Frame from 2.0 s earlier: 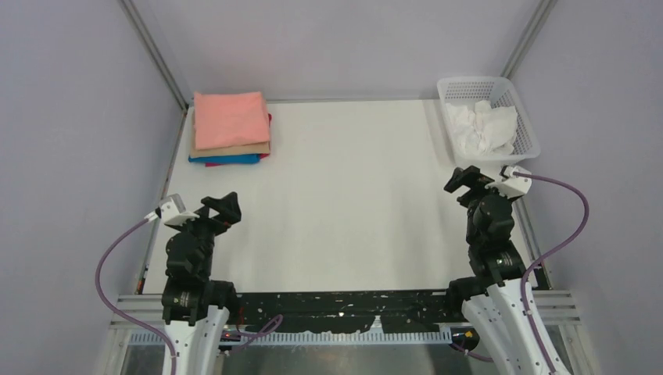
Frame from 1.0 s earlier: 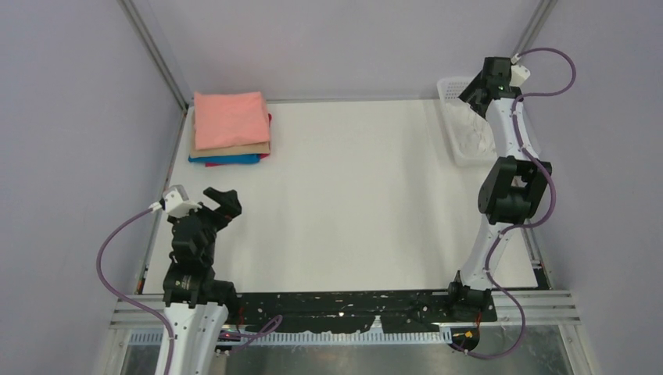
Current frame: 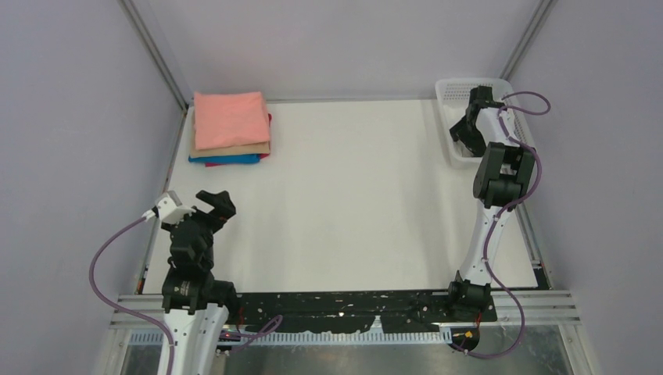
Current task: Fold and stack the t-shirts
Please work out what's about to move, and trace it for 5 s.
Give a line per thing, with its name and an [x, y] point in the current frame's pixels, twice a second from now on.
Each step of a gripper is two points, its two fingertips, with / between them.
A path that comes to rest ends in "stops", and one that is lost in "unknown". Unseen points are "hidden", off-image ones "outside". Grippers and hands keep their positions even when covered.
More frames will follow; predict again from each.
white t-shirt with brush-stroke print: [480, 132] [479, 134] [408, 45] [323, 142] [362, 203] [362, 203] [362, 204] [361, 205] [360, 207] [358, 207] [354, 202]
robot's left gripper: [200, 210]/[224, 191] [200, 211]/[223, 192] [214, 210]/[238, 193] [218, 208]/[240, 192] [243, 211]/[264, 196] [290, 217]/[313, 208] [314, 208]/[321, 206] [316, 209]/[316, 209] [312, 209]/[313, 209] [309, 208]/[309, 208] [287, 200]/[288, 199]
robot's right gripper: [455, 142]/[472, 158] [471, 127]/[473, 128] [417, 33]/[420, 33] [346, 110]/[348, 109] [408, 181]/[439, 183] [367, 194]/[395, 193] [352, 199]/[381, 195] [342, 201]/[371, 195] [358, 203]/[384, 199] [377, 206]/[380, 206] [411, 197]/[412, 197]

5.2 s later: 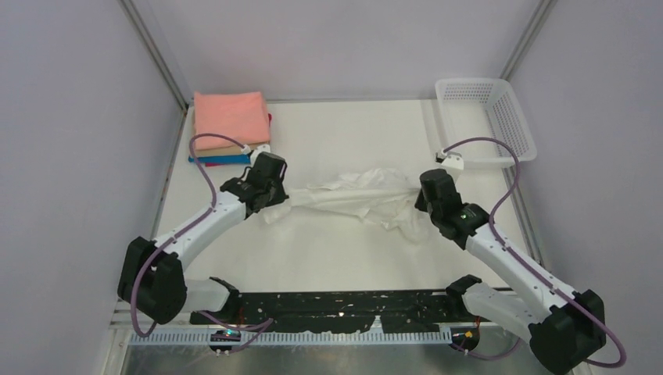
white t-shirt with brush-stroke print: [352, 200] [362, 180] [369, 170] [349, 164] [338, 197] [338, 197] [339, 197] [338, 188] [332, 198] [329, 214] [337, 214]
robot's left gripper: [278, 195]/[279, 194] [244, 156]/[245, 156] [250, 122]/[251, 122] [254, 158]/[255, 158] [246, 200]/[247, 199] [248, 204]/[249, 204] [248, 204]/[249, 204] [229, 173]/[230, 172] [125, 170]/[126, 170] [161, 128]/[162, 127] [239, 153]/[269, 148]
robot's right gripper: [423, 193]/[424, 193] [442, 157]/[443, 157] [433, 127]/[434, 127] [416, 149]/[423, 149] [411, 189]/[442, 193] [394, 208]/[420, 211] [406, 206]/[411, 206] [439, 157]/[441, 157] [566, 141]/[568, 141] [515, 146]/[517, 146] [444, 188]/[470, 194]

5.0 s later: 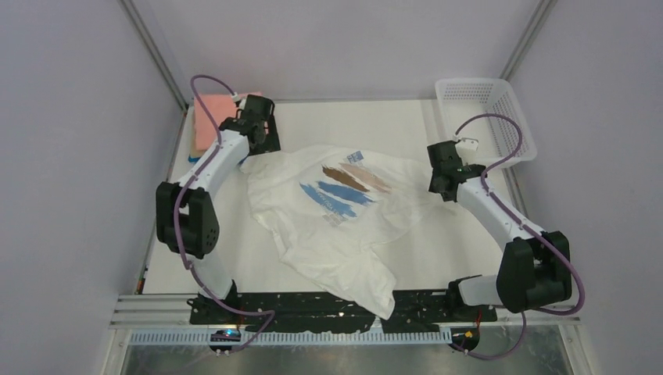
white t-shirt with brush-stroke print: [338, 214] [338, 214] [340, 215] [343, 215] [344, 210] [344, 208] [344, 206] [344, 204] [343, 204] [340, 199] [338, 197]
robot's left gripper: [239, 153]/[269, 148] [258, 190]/[288, 184] [283, 222]/[311, 219] [307, 200]/[334, 196] [328, 157]/[354, 154] [310, 149]/[337, 145] [291, 245]/[320, 250] [302, 280]/[322, 285] [317, 281]/[318, 281] [272, 255]/[272, 255] [264, 261]/[265, 260]
robot's right gripper: [444, 188]/[471, 195] [420, 179]/[449, 187] [375, 194]/[402, 195] [378, 203]/[405, 207] [328, 225]/[351, 223] [350, 205]/[376, 205] [398, 213]/[427, 218] [403, 216]/[432, 223] [406, 218]/[435, 226] [394, 247]/[425, 249] [399, 272]/[426, 274]

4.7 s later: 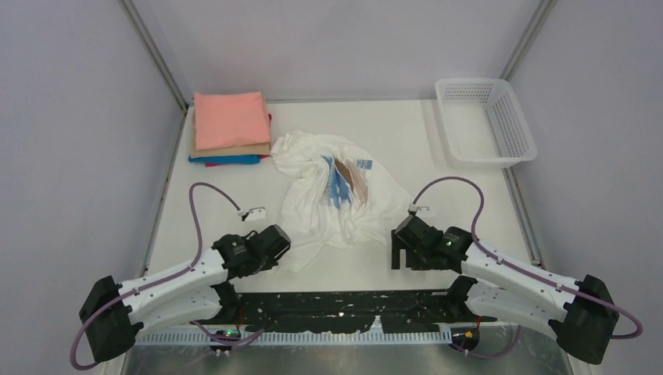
white t-shirt with brush-stroke print: [338, 197] [338, 197] [338, 197] [326, 187] [340, 183] [327, 210] [340, 221] [348, 236] [350, 219] [351, 208] [351, 207]
robot's left gripper: [266, 258]/[267, 258] [264, 261]/[265, 261] [263, 259]/[264, 259] [241, 211]/[241, 210] [182, 149]/[183, 149] [74, 123]/[75, 123] [126, 86]/[127, 86] [277, 126]/[278, 126] [282, 109]/[283, 109] [273, 107]/[273, 107] [264, 100]/[292, 98]
robot's right gripper: [394, 263]/[424, 263] [400, 270]/[418, 272] [411, 266]/[416, 267] [428, 212]/[429, 213] [473, 141]/[474, 142] [548, 136]/[549, 136] [529, 130]/[531, 130] [453, 167]/[455, 168] [445, 160]/[446, 161] [439, 138]/[441, 139] [427, 114]/[450, 123]

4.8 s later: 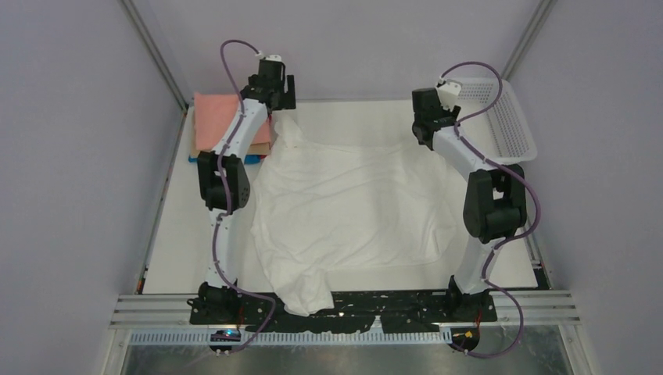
robot's left gripper: [263, 104]/[289, 103] [270, 114]/[298, 108] [282, 143]/[305, 130] [286, 144]/[303, 130] [294, 139]/[297, 136] [304, 122]/[304, 122] [310, 121]/[325, 103] [306, 109]/[328, 95] [286, 196]/[310, 186] [285, 202]/[309, 191] [279, 202]/[304, 191]
robot's right gripper: [430, 122]/[447, 129] [406, 130]/[433, 139] [391, 167]/[417, 174] [392, 168]/[418, 176] [393, 168]/[419, 176] [395, 169]/[421, 177] [396, 170]/[423, 177] [403, 172]/[430, 181] [403, 220]/[429, 232] [442, 226]/[462, 249] [447, 210]/[465, 234]

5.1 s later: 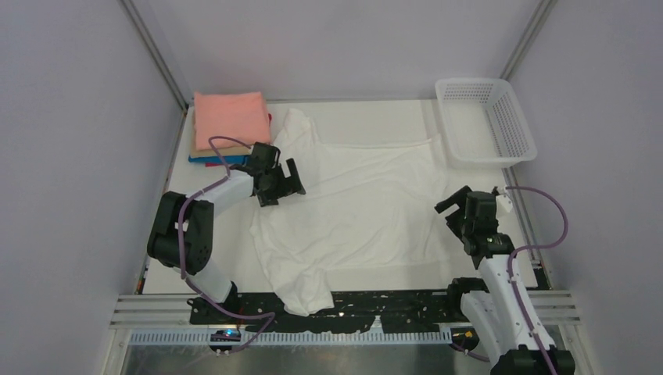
robot's left gripper: [279, 202]/[304, 191] [279, 202]/[304, 192] [277, 202]/[302, 192] [274, 196]/[300, 186] [296, 251]/[323, 264] [304, 294]/[317, 319] [293, 306]/[301, 319] [304, 283]/[305, 283] [301, 263]/[302, 263] stops
robot's right gripper: [439, 205]/[457, 228] [426, 202]/[443, 223] [442, 211]/[458, 235] [449, 203]/[468, 225] [440, 203]/[463, 222] [436, 205]/[460, 222] [435, 207]/[459, 224] [440, 209]/[464, 227] [448, 221]/[468, 244] [445, 240]/[462, 268] [448, 241]/[461, 266]

